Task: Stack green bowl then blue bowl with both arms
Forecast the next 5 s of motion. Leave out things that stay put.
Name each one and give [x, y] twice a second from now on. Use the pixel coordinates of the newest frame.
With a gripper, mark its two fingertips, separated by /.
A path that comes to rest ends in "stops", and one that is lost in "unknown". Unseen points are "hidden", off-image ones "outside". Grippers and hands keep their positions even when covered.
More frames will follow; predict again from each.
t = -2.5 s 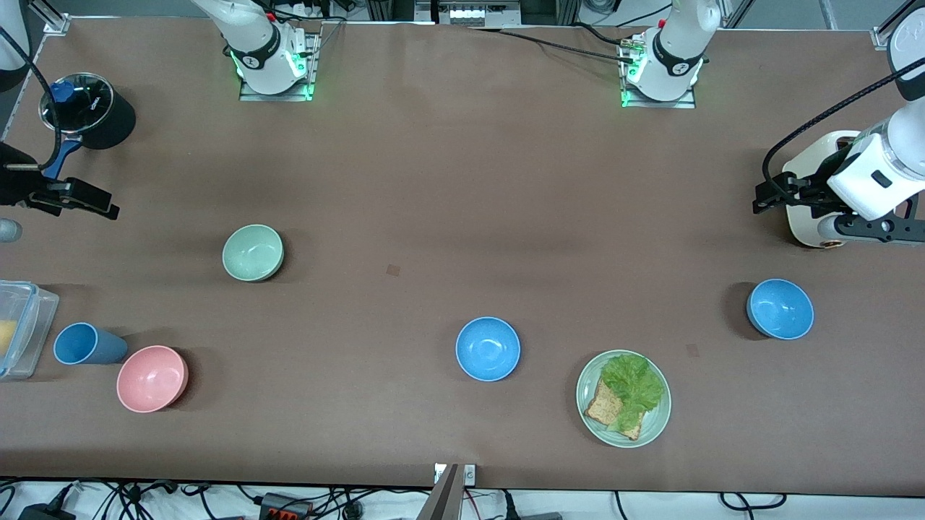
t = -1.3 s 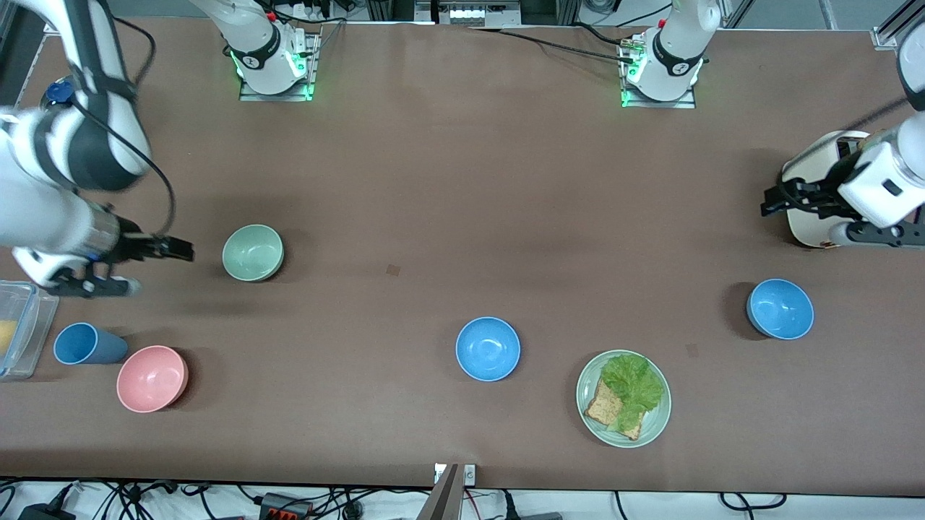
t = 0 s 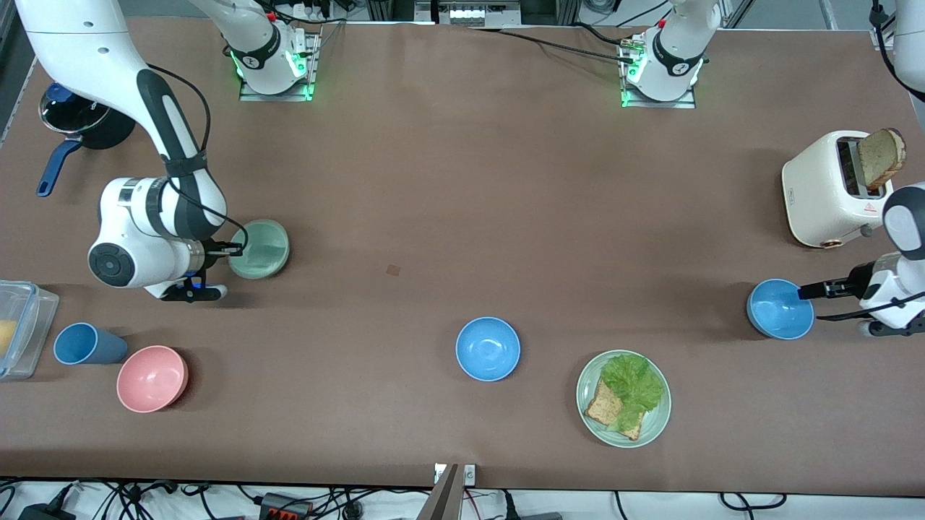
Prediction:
green bowl: [259, 248] [348, 251] [440, 224] [458, 221] stops
blue bowl: [781, 309] [781, 309] [781, 309] [779, 308] [769, 295] [767, 256] [758, 205] [668, 202] [559, 211] [487, 205] [463, 208]
robot's left gripper: [801, 295]/[841, 291] [793, 304]/[833, 302] [791, 305]/[830, 302] [795, 304]/[818, 303] [792, 299]/[794, 299] [791, 276]/[793, 277] [786, 214]/[788, 214] [682, 196]/[684, 196] [577, 207]/[579, 206] [494, 190]/[496, 189] [487, 200]/[489, 199]
robot's right gripper: [230, 247]/[233, 247] [317, 251]/[318, 251] [409, 225]/[410, 225] [428, 221]/[430, 221] [422, 227]/[444, 225] [340, 261]/[385, 262] [263, 277]/[311, 284] [149, 285]/[197, 294] [37, 250]/[90, 255] [48, 219]/[102, 222] [66, 197]/[118, 200]

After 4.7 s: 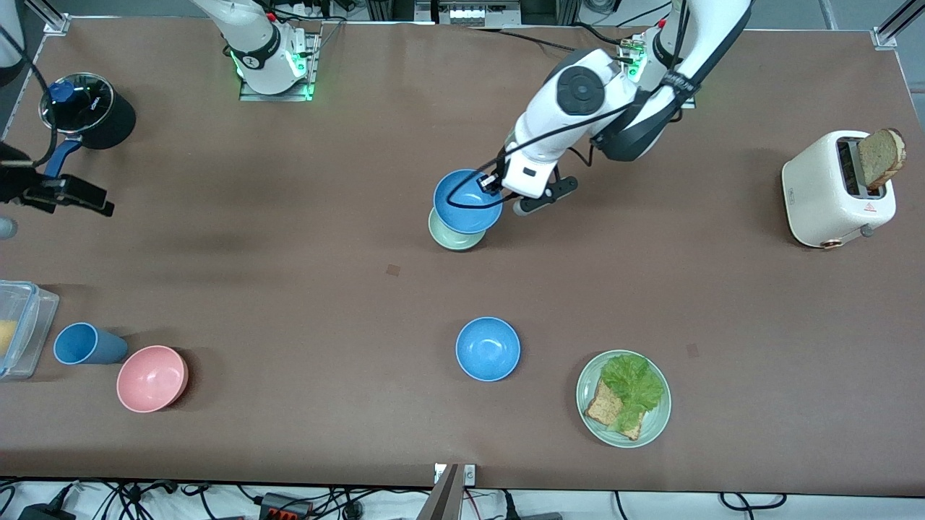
blue bowl: [468, 201] [460, 209] [456, 211] [457, 216] stops
robot's left gripper: [491, 191]/[493, 191] [483, 202]/[485, 201] [477, 202]/[479, 201] [478, 207]/[481, 206] [478, 223]/[493, 215] [498, 232]/[517, 221] [578, 238]/[606, 232] [667, 246]/[710, 239] [733, 220]/[783, 215] [730, 209]/[783, 205] [737, 208]/[792, 204]
robot's right gripper: [56, 208]/[109, 211] [68, 199]/[120, 201] stops

